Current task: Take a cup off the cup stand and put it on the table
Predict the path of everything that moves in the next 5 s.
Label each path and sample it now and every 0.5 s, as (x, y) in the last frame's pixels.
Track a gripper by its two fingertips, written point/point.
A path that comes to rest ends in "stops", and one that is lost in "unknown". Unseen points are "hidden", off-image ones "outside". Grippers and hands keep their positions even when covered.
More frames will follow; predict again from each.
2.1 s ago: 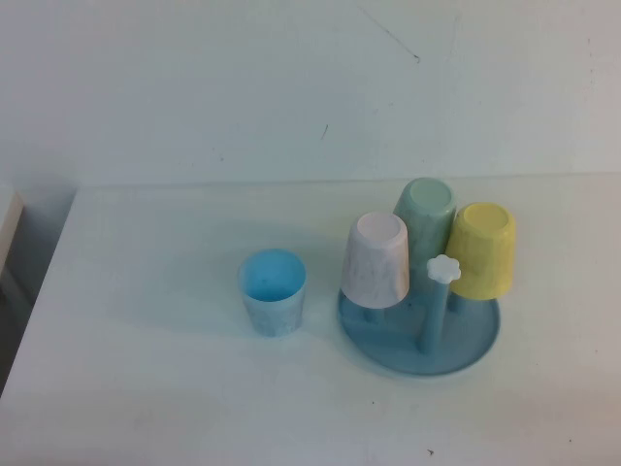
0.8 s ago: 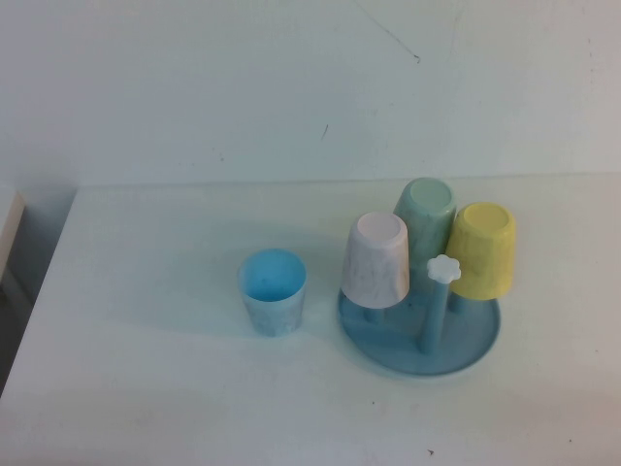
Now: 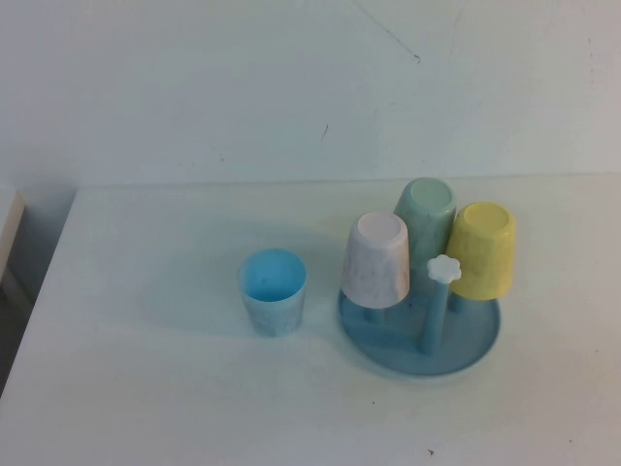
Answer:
yellow cup: (482, 250) (482, 250) (482, 250) (482, 250) (482, 250) (482, 250) (482, 250) (494, 197) (533, 84) (578, 187) (563, 283)
robot's left gripper: outside outside outside (73, 322)/(73, 322) (183, 301)/(183, 301) (285, 353)/(285, 353) (288, 337)/(288, 337) (299, 326)/(299, 326) (342, 265)/(342, 265) (331, 236)/(371, 224) (365, 267)/(404, 245)
robot's right gripper: outside outside outside outside (535, 228)/(538, 221) (480, 231)/(502, 187) (471, 248)/(488, 214) (483, 200)/(499, 164) (530, 33)/outside (602, 179)/outside (596, 278)/outside

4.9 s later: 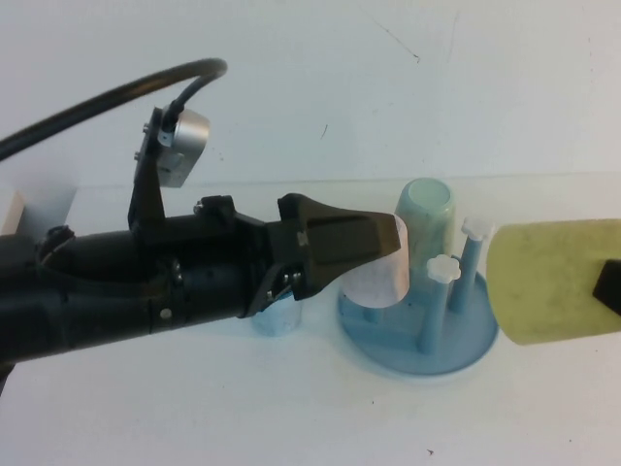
yellow cup: (571, 281) (532, 294) (500, 295) (500, 282) (506, 265) (495, 289) (420, 349) (365, 344) (311, 339) (315, 358) (315, 374)
robot's left gripper: (354, 258)/(394, 236) (428, 320)/(479, 308) (464, 277)/(488, 275) (484, 276)/(493, 275) (510, 282)/(514, 281) (488, 299)/(488, 299) (419, 368)/(419, 368) (327, 365)/(328, 366) (323, 352)/(323, 352) (324, 357)/(335, 363) (329, 310)/(341, 316)
robot's right gripper: (598, 274)/outside (564, 281)/(590, 269) (522, 311)/(538, 292) (520, 312)/(535, 286) (521, 291)/(539, 256) (522, 283)/(540, 245) (544, 214)/(559, 174) (539, 279)/(539, 278) outside outside outside

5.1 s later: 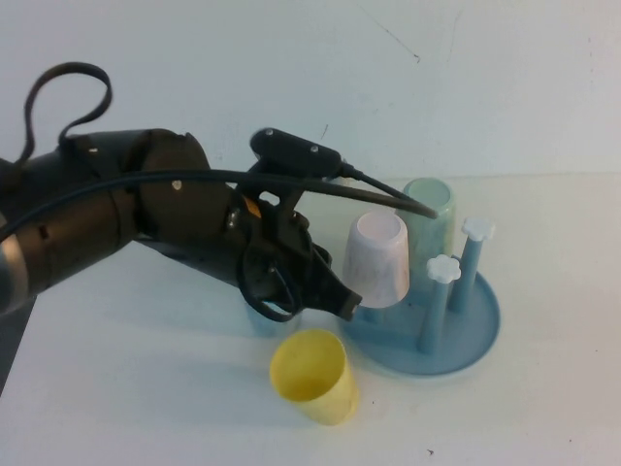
yellow cup: (314, 377) (319, 375) (323, 374) (328, 376) stops
robot's left gripper: (329, 298)/(335, 301) (242, 222)/(243, 223) (130, 321)/(131, 321) (99, 350)/(99, 350) (99, 353)/(99, 353) (73, 361)/(73, 361) outside outside outside stops

